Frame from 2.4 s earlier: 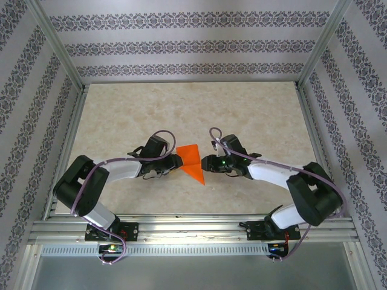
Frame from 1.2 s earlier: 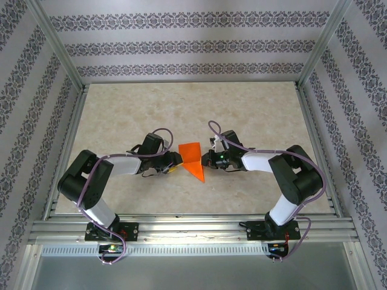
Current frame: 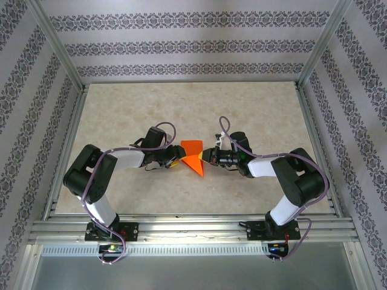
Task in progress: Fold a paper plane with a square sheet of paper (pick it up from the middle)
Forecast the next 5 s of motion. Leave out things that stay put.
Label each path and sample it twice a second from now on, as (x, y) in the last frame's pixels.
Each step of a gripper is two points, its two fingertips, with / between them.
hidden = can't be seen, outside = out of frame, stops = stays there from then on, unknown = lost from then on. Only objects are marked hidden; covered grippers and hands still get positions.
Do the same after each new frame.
orange folded paper: (193, 155) (195, 155) (196, 155) (197, 154) (197, 154) (197, 154) (189, 154) (186, 153) (184, 153) (181, 153) (179, 154)
robot's left gripper: (179, 161)/(186, 156) (181, 160)/(188, 155) (184, 156)/(189, 150) (185, 153)/(189, 149) (186, 151)/(187, 150) (186, 150)/(186, 150) (180, 149)/(180, 149) (179, 149)/(179, 148) (178, 150)/(178, 149) (178, 150)/(178, 150) (172, 155)/(178, 148)
robot's right gripper: (199, 156)/(199, 156) (199, 157)/(199, 157) (200, 158)/(200, 158) (201, 159)/(202, 159) (203, 159)/(203, 160) (205, 159)/(206, 160) (202, 162)/(209, 159) (190, 173)/(196, 167) (190, 169)/(194, 164) (192, 164)/(193, 164) (192, 165)/(192, 165)

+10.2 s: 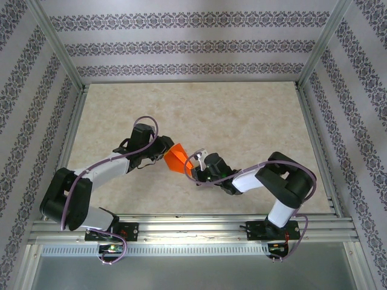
robot's left gripper: (169, 148)/(173, 144) (169, 150)/(172, 146) (172, 152)/(174, 150) (173, 153)/(176, 150) (173, 156)/(178, 151) (170, 152)/(177, 145) (169, 154)/(174, 149) (172, 153)/(173, 152) (173, 153)/(174, 152) (174, 152)/(174, 151) (172, 152)/(175, 149)

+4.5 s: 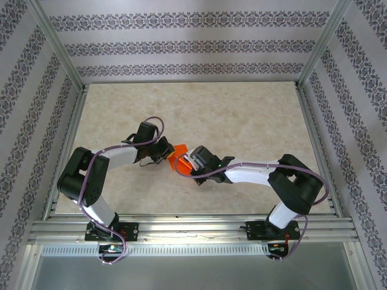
robot's left gripper: (174, 152)/(174, 151) (172, 152)/(175, 149) (168, 149)/(172, 144) (169, 150)/(171, 147) (178, 147)/(178, 146) (184, 149)/(184, 149) (186, 151)/(186, 150) (187, 152)/(187, 151) stops

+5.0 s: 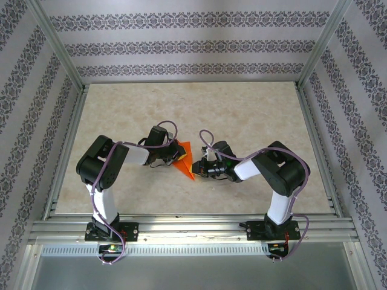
robot's right gripper: (190, 170)/(190, 171) (190, 170)/(190, 171) (191, 172)/(192, 173) (193, 175)/(194, 175) (191, 172)/(193, 173) (189, 168)/(190, 168) (191, 171)/(191, 171) (191, 173)/(192, 174) (192, 176)/(193, 176) (193, 177)/(194, 178) (190, 166)/(192, 167)

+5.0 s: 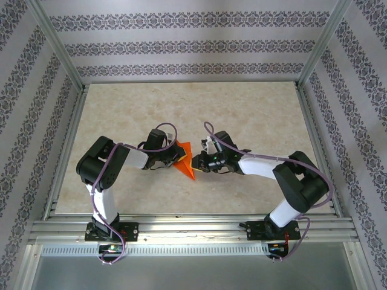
robot's left gripper: (186, 155)/(186, 155) (186, 155)/(186, 155) (186, 155)/(186, 155) (186, 155)/(186, 155) (186, 155)/(186, 155) (186, 155)/(186, 154) (186, 155)/(186, 154) (186, 155)/(186, 154) (186, 155)/(186, 154) (183, 156)/(184, 155) (189, 163)/(189, 162)
robot's right gripper: (190, 166)/(191, 167) (185, 167)/(185, 167) (186, 172)/(186, 172) (187, 176)/(187, 177) (188, 178)/(188, 178) (191, 183)/(191, 183) (188, 167)/(188, 167) (186, 170)/(187, 170) (188, 176)/(188, 176) stops

